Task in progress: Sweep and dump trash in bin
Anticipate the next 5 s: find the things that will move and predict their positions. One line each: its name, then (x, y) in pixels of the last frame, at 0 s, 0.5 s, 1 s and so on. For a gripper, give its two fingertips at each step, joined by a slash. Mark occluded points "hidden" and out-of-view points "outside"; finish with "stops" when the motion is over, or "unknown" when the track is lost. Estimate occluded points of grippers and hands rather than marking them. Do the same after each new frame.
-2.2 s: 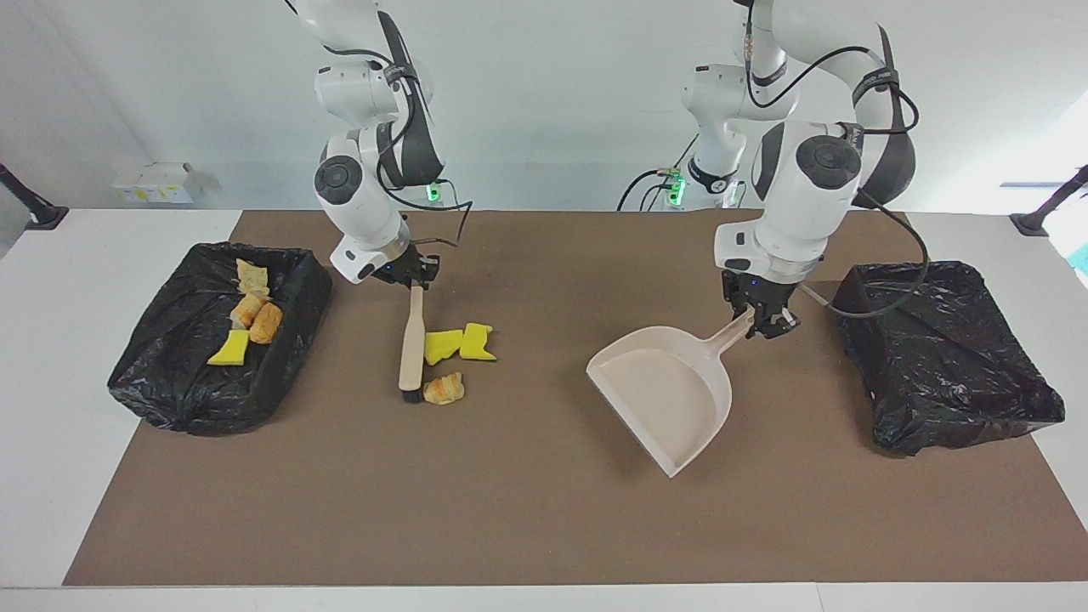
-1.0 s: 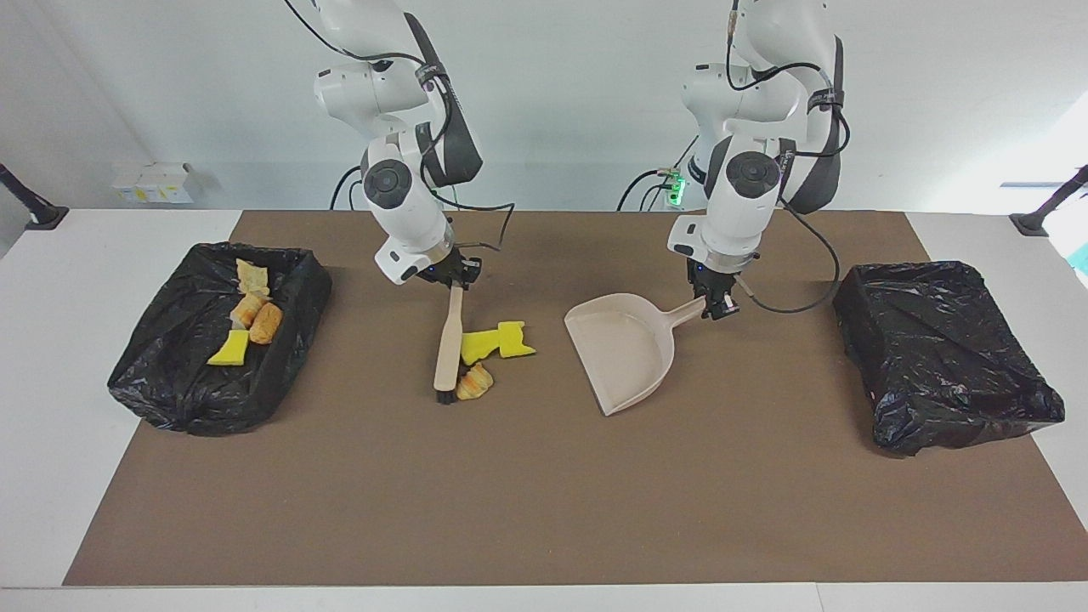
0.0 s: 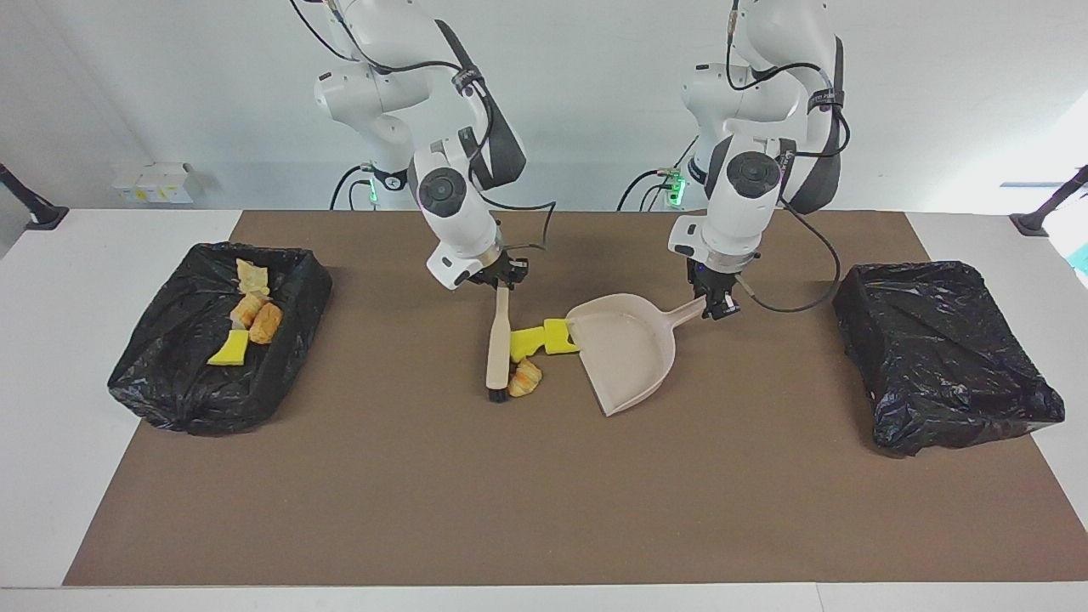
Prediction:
beige hand brush: (500, 342) (537, 338) (570, 332) (581, 322) (562, 312) (544, 299) (562, 276) (573, 258) (572, 254) (567, 258) (562, 264)
beige dustpan: (624, 348) (625, 348) (627, 351) (640, 361) (674, 372) (758, 369) (891, 355) (986, 332) (1006, 313) (1011, 317) (1017, 316)
yellow sponge piece: (527, 342) (567, 342) (602, 342) (627, 351) (660, 364) (747, 363) (880, 352) (970, 331) (973, 323) (939, 348) (947, 352)
notched yellow sponge piece: (559, 337) (594, 329) (624, 327) (640, 334) (659, 342) (737, 341) (859, 329) (947, 308) (960, 295) (940, 306) (944, 306)
golden bread piece: (525, 377) (559, 377) (591, 375) (618, 381) (656, 397) (749, 397) (889, 386) (983, 365) (986, 361) (949, 396) (950, 396)
robot's left gripper: (699, 305)/(707, 317) (700, 305)/(707, 317) (700, 305)/(709, 317) (707, 309)/(717, 320) (726, 311)/(739, 322) (796, 299)/(812, 308) (907, 276)/(925, 283) (1008, 237)/(1027, 242) (1066, 224)/(1086, 232) outside outside
robot's right gripper: (500, 288)/(512, 287) (544, 287)/(556, 286) (568, 279)/(580, 277) (584, 272)/(596, 270) (560, 255)/(573, 254) (530, 249)/(542, 248) (546, 222)/(558, 221) (562, 215)/(573, 215) (560, 215)/(571, 215) (555, 219)/(566, 218) (550, 226)/(563, 225)

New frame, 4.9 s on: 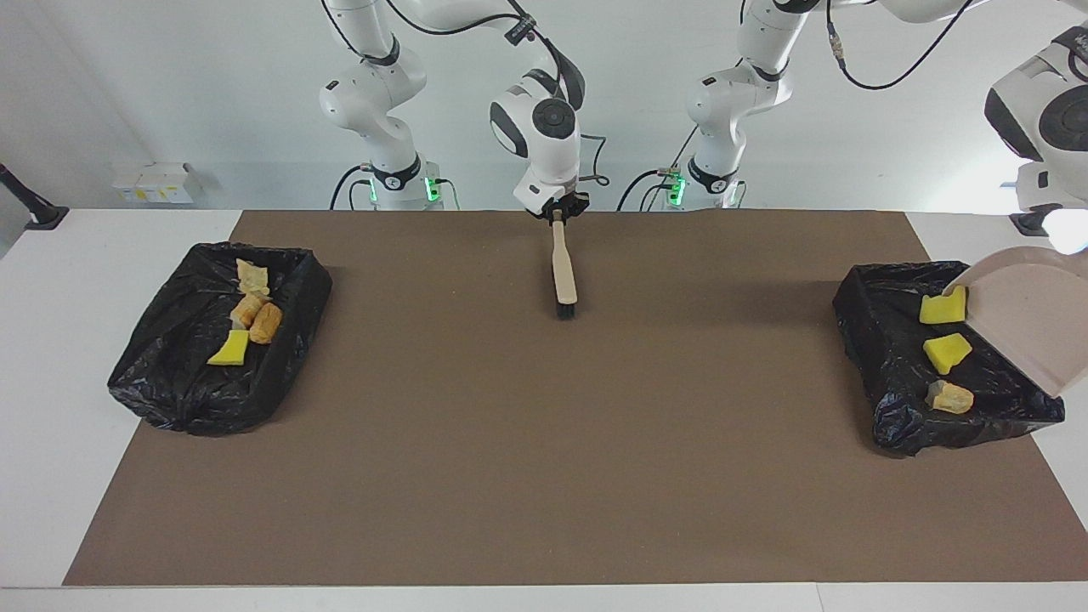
beige dustpan: (1028, 313) (988, 322) (878, 356) (726, 383) (631, 408) (577, 423) stops
robot's left gripper: outside outside (923, 255)/(946, 261) (725, 279)/(744, 282) (599, 317)/(616, 318) (564, 339)/(580, 340) (559, 344)/(581, 345) (591, 345)/(640, 342) (681, 330)/(733, 325) (747, 303)/(804, 302) (806, 247)/(866, 248)
robot's right gripper: (552, 224)/(563, 223) (540, 216)/(574, 214) (511, 218)/(556, 213) (451, 245)/(501, 240) (353, 259)/(409, 251) (274, 256)/(337, 251) (251, 243)/(314, 244) (259, 239)/(321, 240) stops

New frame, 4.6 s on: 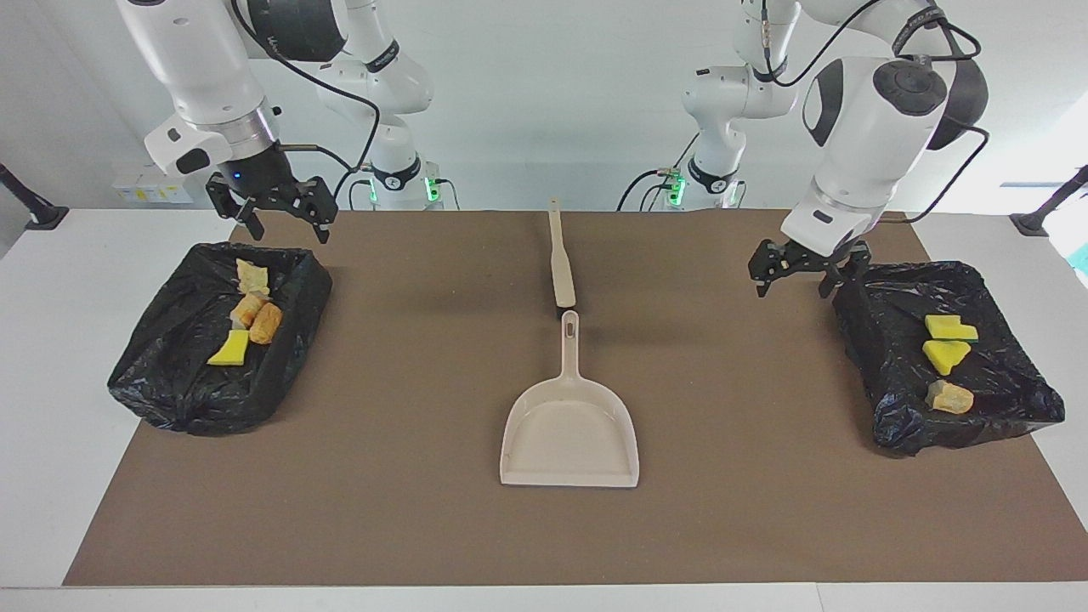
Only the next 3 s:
robot's left gripper: (763, 293)/(821, 293) (815, 234)/(876, 235) (841, 182)/(903, 181) (833, 182)/(894, 182) (844, 183)/(904, 181) stops

